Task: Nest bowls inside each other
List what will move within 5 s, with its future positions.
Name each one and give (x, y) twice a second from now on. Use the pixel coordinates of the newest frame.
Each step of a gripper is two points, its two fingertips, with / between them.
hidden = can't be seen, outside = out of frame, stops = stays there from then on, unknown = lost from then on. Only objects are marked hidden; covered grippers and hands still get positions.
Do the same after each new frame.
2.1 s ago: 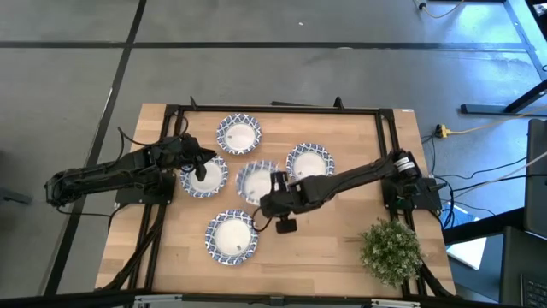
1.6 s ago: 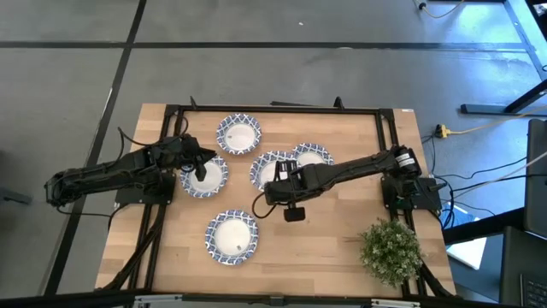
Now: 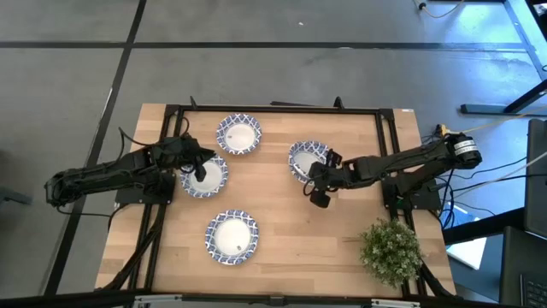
robot's left gripper: (215, 152)/(216, 154) (215, 152)/(216, 154) (215, 152)/(216, 154) (215, 152)/(216, 154) (216, 155)/(217, 157) (219, 175)/(219, 178) (220, 167)/(220, 173) (220, 180)/(220, 185) (222, 191)/(221, 198) (230, 208)/(229, 215) (231, 211)/(230, 218)
robot's right gripper: (312, 178)/(312, 178) (317, 173)/(317, 173) (316, 177)/(316, 177) (312, 181)/(314, 175) (288, 191)/(289, 184) (288, 190)/(289, 183) (289, 190)/(290, 183) (290, 188)/(292, 182) stops

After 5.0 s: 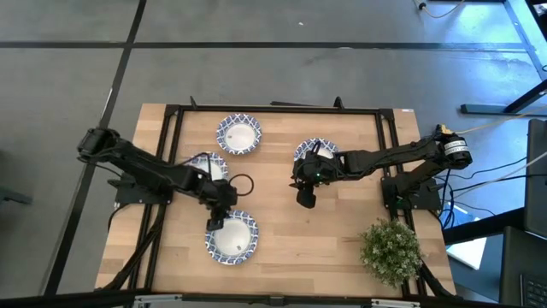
blue-patterned paper bowl: (232, 237) (231, 235) (231, 233) (231, 233) (231, 233) (232, 230) (240, 225) (262, 207) (290, 180) (314, 158) (318, 157)
robot's left gripper: (231, 211)/(230, 218) (231, 209)/(231, 216) (238, 202)/(237, 210) (234, 204)/(233, 212) (232, 207)/(231, 214) (232, 208)/(232, 212) (238, 207)/(238, 207) (257, 191)/(257, 191) (285, 157)/(285, 157) (307, 139)/(307, 139) (310, 140)/(310, 140)
robot's right gripper: (290, 186)/(292, 179) (290, 187)/(292, 180) (290, 187)/(292, 180) (290, 187)/(292, 179) (290, 187)/(292, 179) (292, 185)/(293, 178) (302, 170)/(304, 163) (329, 165)/(332, 158) (335, 175)/(337, 168) (341, 178)/(343, 171) (344, 178)/(346, 171)

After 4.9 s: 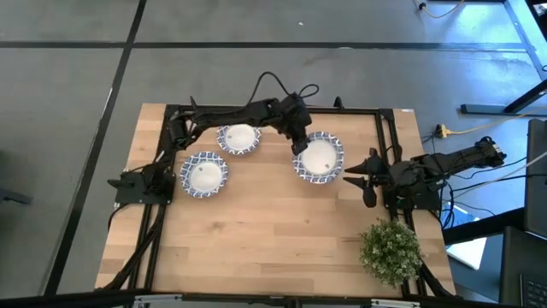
blue-patterned paper bowl: (318, 157) (320, 157) (319, 167) stops
robot's left gripper: (310, 141)/(310, 141) (311, 140)/(311, 140) (311, 149)/(311, 151) (314, 146)/(315, 150) (320, 127)/(320, 132) (303, 139)/(303, 144) (275, 145)/(275, 150) (246, 157)/(247, 162) (241, 163)/(242, 167) (229, 150)/(231, 154) (230, 150)/(232, 154)
robot's right gripper: (344, 178)/(345, 171) (345, 178)/(346, 171) (345, 179)/(346, 172) (346, 179)/(347, 172) (346, 178)/(347, 171) (347, 170)/(349, 163) (348, 166)/(351, 159) (350, 158)/(354, 152) stops

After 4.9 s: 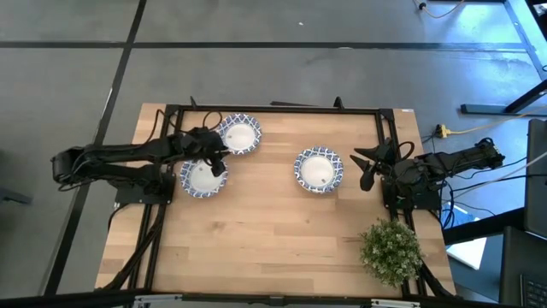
blue-patterned paper bowl: (238, 134) (238, 134) (238, 134) (238, 134) (238, 134) (243, 132) (246, 130) (246, 130) (246, 130) (251, 132) (251, 132)
robot's left gripper: (228, 149)/(230, 152) (233, 149)/(235, 153) (236, 153)/(237, 157) (234, 151)/(235, 155) (231, 149)/(232, 153) (230, 150)/(231, 154) (234, 145)/(235, 149) (237, 143)/(238, 147) (233, 148)/(235, 152) (231, 145)/(233, 150) (239, 143)/(241, 149)

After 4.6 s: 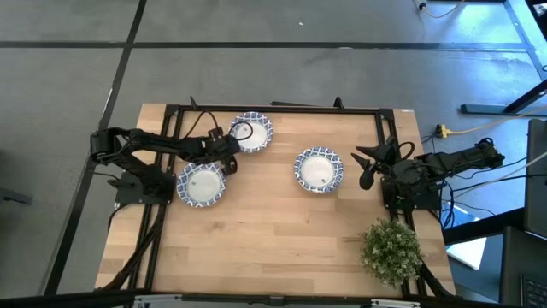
robot's left gripper: (232, 146)/(234, 152) (241, 141)/(243, 147) (244, 146)/(246, 152) (245, 151)/(247, 157) (248, 149)/(249, 155) (249, 153)/(250, 160) (247, 151)/(248, 157) (245, 147)/(246, 154) (244, 147)/(245, 153) (243, 143)/(243, 150) (242, 143)/(243, 149)

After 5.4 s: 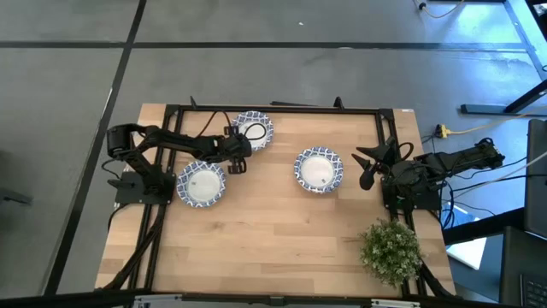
blue-patterned paper bowl: (253, 131) (259, 128) (265, 126) (282, 130) (310, 149) (319, 164) (319, 168) stops
robot's left gripper: (243, 144)/(243, 150) (244, 145)/(244, 146) (255, 143)/(255, 143) (271, 147)/(271, 147) (294, 162)/(294, 162) (305, 175)/(305, 175) (305, 179)/(304, 181) (308, 178)/(307, 182) (309, 181)/(307, 186) (299, 189)/(297, 193) (288, 193)/(287, 197)

